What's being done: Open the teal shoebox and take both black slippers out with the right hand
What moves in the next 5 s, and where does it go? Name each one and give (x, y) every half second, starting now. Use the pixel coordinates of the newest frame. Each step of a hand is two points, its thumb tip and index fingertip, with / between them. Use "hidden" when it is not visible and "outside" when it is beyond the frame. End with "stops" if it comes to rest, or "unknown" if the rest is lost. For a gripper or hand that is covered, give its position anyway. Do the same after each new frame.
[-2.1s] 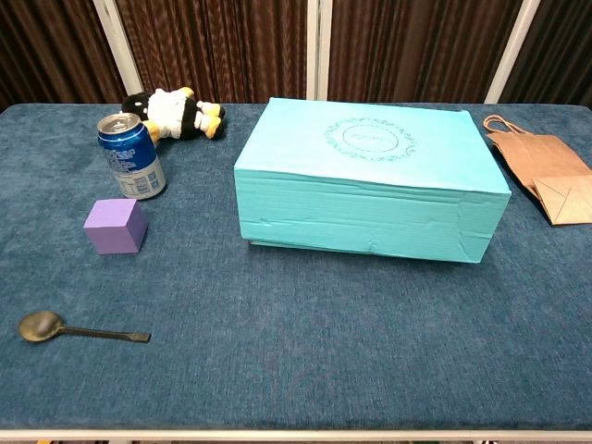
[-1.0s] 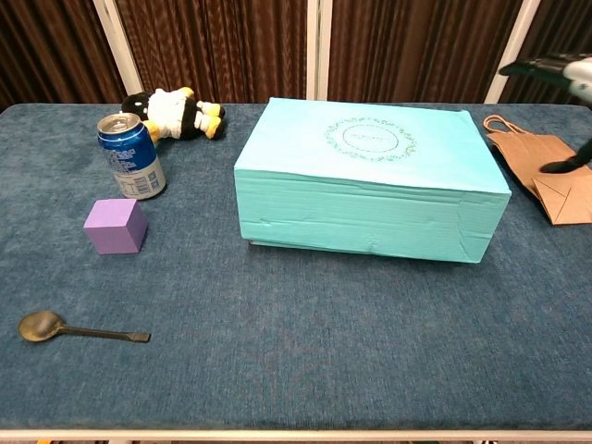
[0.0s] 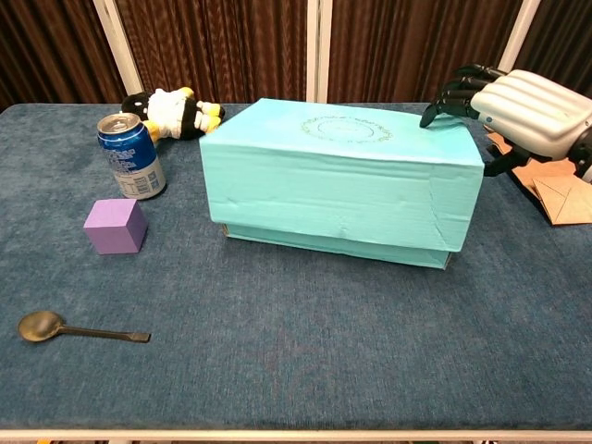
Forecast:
teal shoebox: (340, 182) (352, 168) (371, 143) (376, 146) (369, 162) (365, 168) stops
black slipper: hidden hidden (367, 191) (377, 189) (373, 190) (370, 190) (370, 190) (368, 191) (367, 168) (374, 120) (361, 96)
right robot hand: (479, 172)/(422, 126) (481, 141)/(452, 108) (483, 84)/(500, 74) (475, 57)/(486, 61) (497, 103)/(489, 81) (505, 139)/(474, 95) (453, 187)/(401, 128) (440, 212)/(369, 150) (410, 192)/(348, 137) (421, 140)/(363, 78) (427, 115)/(360, 41)

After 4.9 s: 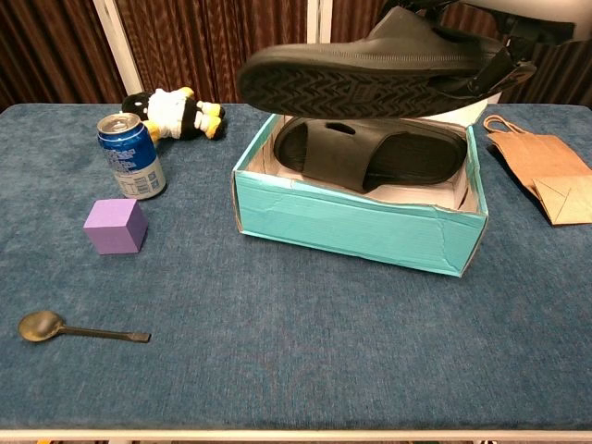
black slipper: (382, 73) (277, 185) (199, 230) (212, 251) stops
black slipper: (368, 150) (368, 150) (368, 150) (368, 150) (368, 150) (368, 150) (368, 150) (367, 153) (365, 156) (360, 132) (405, 68)
right robot hand: (439, 91)/(381, 19) (373, 206)/(279, 128) (271, 247)/(199, 182) (327, 250)/(225, 152) (402, 175)/(331, 73) (411, 162)/(373, 100) (384, 166)/(338, 107) (377, 169)/(334, 112) (372, 170)/(340, 119) (377, 125)/(339, 92) (444, 69)/(398, 8)

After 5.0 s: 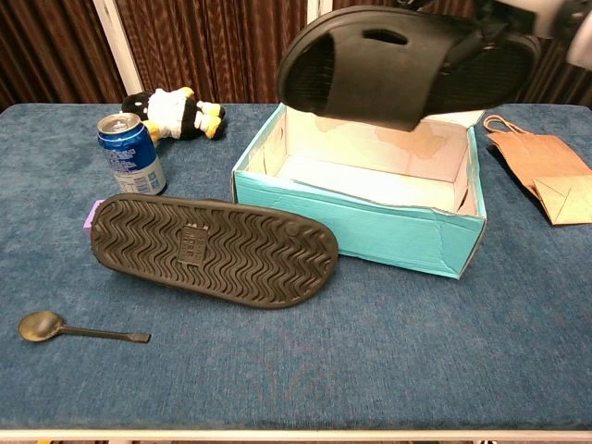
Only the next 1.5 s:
black slipper: (405, 68) (456, 187) (480, 265) (499, 298)
right robot hand: (444, 69)/(398, 8) (532, 185)/(441, 126) (540, 262)/(451, 198) (536, 266)/(437, 173)

